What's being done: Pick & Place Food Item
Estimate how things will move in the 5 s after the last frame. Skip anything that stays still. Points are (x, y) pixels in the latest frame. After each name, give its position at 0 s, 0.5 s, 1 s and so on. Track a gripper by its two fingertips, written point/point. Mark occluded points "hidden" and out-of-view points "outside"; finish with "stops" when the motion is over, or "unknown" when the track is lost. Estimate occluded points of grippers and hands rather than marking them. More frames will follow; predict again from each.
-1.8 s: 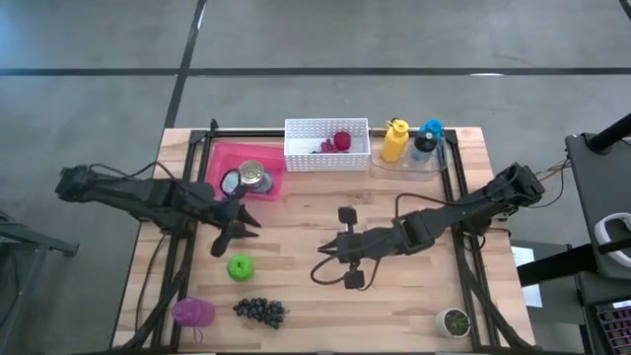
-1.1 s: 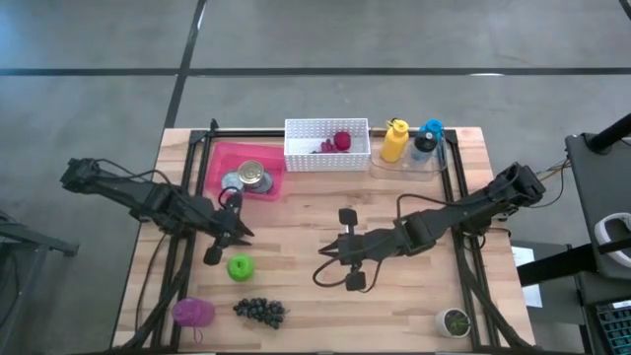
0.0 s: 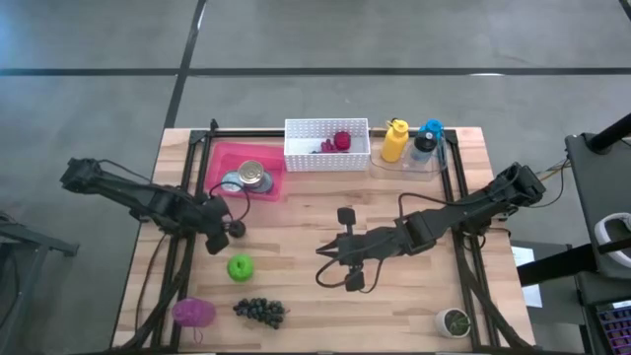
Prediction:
dark plum: (237, 229) (238, 229) (248, 227) (265, 221) (271, 213) (273, 210) (278, 210) (293, 204) (306, 197) stops
robot's left gripper: (224, 224)/(227, 230) (225, 222)/(229, 228) (238, 227)/(242, 232) (255, 227)/(258, 233) (254, 212)/(257, 218) (259, 204)/(263, 209) (265, 206)/(269, 211) (284, 211)/(287, 217) (294, 209)/(297, 215) (292, 204)/(295, 210) (292, 203)/(295, 210)

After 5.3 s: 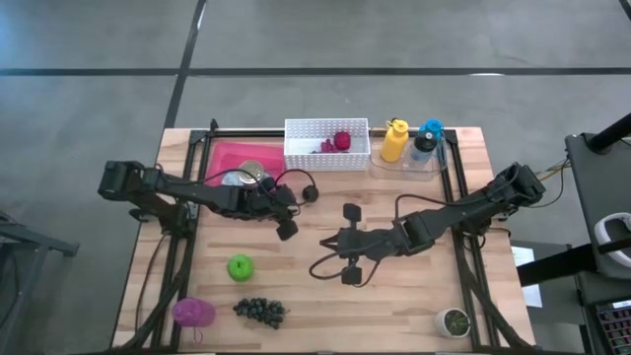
robot's left gripper: (293, 204)/(296, 211) (295, 196)/(302, 209) (291, 185)/(303, 202) (293, 192)/(304, 210) (291, 193)/(302, 214) (294, 189)/(306, 208) (307, 184)/(317, 204) (307, 180)/(318, 199) (307, 182)/(318, 201) stops

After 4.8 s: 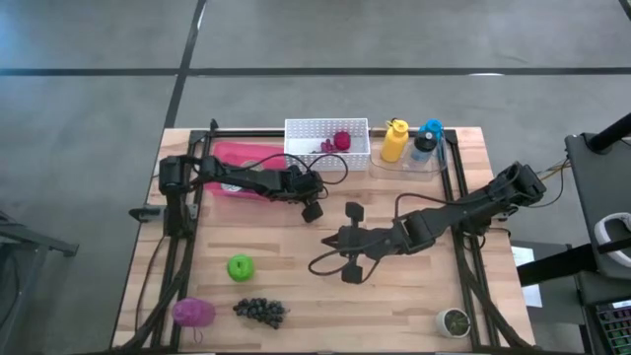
dark plum: (310, 193) (310, 193) (308, 190) (304, 168) (301, 142) (304, 141) (304, 144) (313, 141) stops
robot's left gripper: (306, 186)/(316, 204) (307, 186)/(314, 200) (308, 186)/(313, 196) (300, 158)/(307, 169) (294, 139)/(302, 147) (297, 137)/(306, 146) (295, 136)/(307, 147) (293, 133)/(308, 149) (279, 152)/(291, 173) (265, 197)/(269, 221) (251, 239)/(247, 263)
robot's right gripper: (323, 241)/(323, 241) (323, 241)/(323, 241) (323, 241)/(323, 241) (322, 242)/(322, 242) (322, 241)/(322, 241) (323, 219)/(323, 219) (324, 214)/(324, 214) (324, 215)/(324, 215) (324, 215)/(324, 215) (323, 218)/(323, 218) (321, 229)/(321, 229)

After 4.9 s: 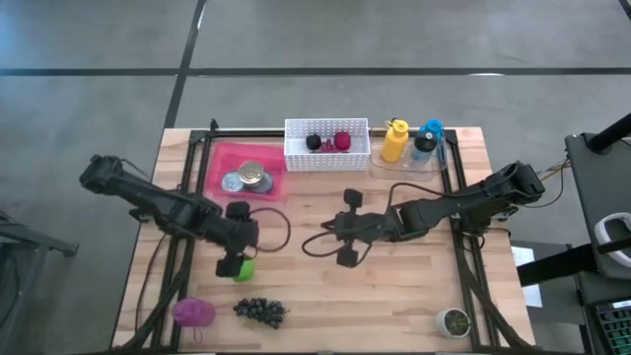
green apple: (241, 267) (241, 267) (241, 267) (241, 267) (241, 267) (243, 267) (259, 258) (287, 247) (309, 246) stops
robot's left gripper: (253, 234)/(250, 258) (243, 254)/(239, 273) (240, 257)/(237, 270) (239, 260)/(237, 268) (239, 261)/(238, 267) (239, 264)/(239, 264) (255, 260)/(255, 260) (287, 243)/(287, 243) (310, 243)/(310, 243) stops
robot's right gripper: (322, 225)/(322, 225) (322, 246)/(322, 246) (322, 246)/(322, 246) (322, 246)/(322, 246) (322, 246)/(322, 246) (322, 246)/(322, 246) (322, 246)/(322, 246) (324, 247)/(324, 247) (328, 251)/(328, 251) (333, 256)/(333, 256) (333, 256)/(333, 256)

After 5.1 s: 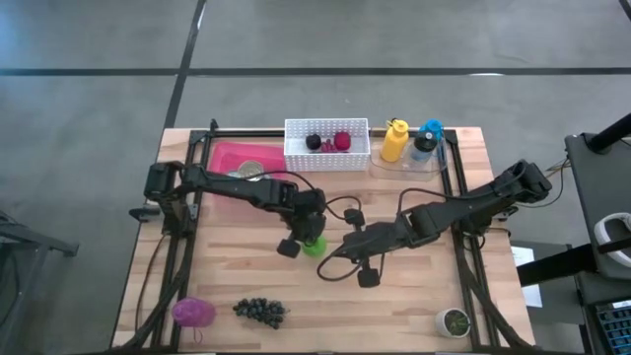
robot's left gripper: (311, 241)/(311, 242) (313, 235)/(310, 241) (314, 230)/(311, 236) (287, 226)/(285, 231) (270, 239)/(269, 242) stops
robot's right gripper: (333, 256)/(333, 256) (333, 256)/(333, 256) (332, 255)/(332, 255) (333, 255)/(333, 255) (331, 249)/(331, 247) (320, 247)/(319, 238) (313, 242)/(313, 236) (312, 237)/(312, 232) stops

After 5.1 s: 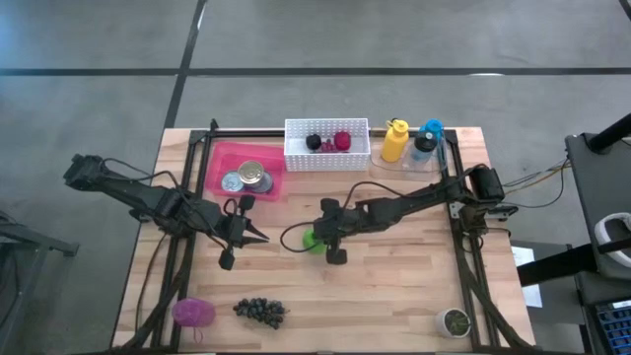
green apple: (314, 241) (312, 222) (309, 185) (305, 145) (301, 142) (299, 145) stops
robot's left gripper: (269, 239)/(268, 241) (269, 239)/(268, 242) (269, 240)/(268, 242) (269, 240)/(268, 242) (269, 240)/(268, 242) (269, 239)/(268, 242) (269, 240)/(268, 242) (269, 240)/(268, 242) (269, 240)/(268, 242) (267, 238)/(266, 242) (230, 246)/(225, 257)
robot's right gripper: (314, 237)/(314, 237) (313, 234)/(313, 234) (310, 195)/(310, 195) (306, 142)/(306, 142) (295, 140)/(295, 140) (295, 146)/(295, 146) (294, 147)/(296, 144) (299, 152)/(301, 145) (304, 176)/(304, 174) (308, 215)/(308, 215) (310, 228)/(310, 228)

